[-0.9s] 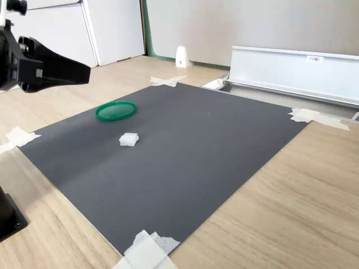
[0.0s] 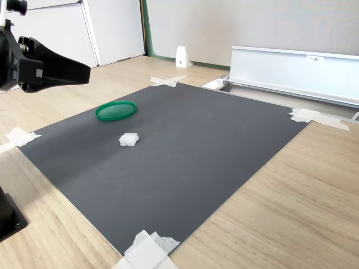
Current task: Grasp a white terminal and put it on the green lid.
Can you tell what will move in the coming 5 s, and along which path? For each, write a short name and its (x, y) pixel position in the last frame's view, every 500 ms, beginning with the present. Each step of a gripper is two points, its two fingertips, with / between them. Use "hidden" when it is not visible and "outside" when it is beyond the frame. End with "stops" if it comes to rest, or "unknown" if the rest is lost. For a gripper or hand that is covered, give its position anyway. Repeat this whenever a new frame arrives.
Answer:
black robot gripper: (87, 74)/(90, 76) (88, 70)/(90, 72) (108, 55)/(111, 57) (109, 71)/(114, 72) (110, 87)/(117, 87) (103, 89)/(113, 89) (95, 86)/(118, 88) (97, 94)/(139, 94) (107, 116)/(146, 115) (102, 119)/(140, 118) (108, 129)/(145, 130)

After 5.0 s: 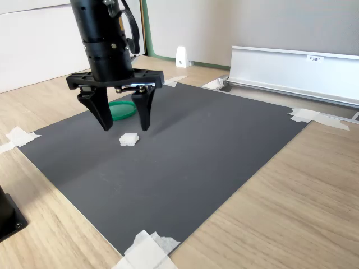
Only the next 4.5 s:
white terminal block: (129, 140) (129, 140) (129, 136) (130, 128) (129, 104) (116, 83) (113, 100) (118, 107) stops
black robot gripper: (108, 129)/(145, 130) (109, 136)/(147, 136) (112, 138)/(147, 137) (117, 132)/(144, 131) (119, 109)/(140, 107) (107, 88)/(127, 85) (105, 104)/(123, 101) (104, 107)/(128, 103) (99, 43)/(116, 39) outside

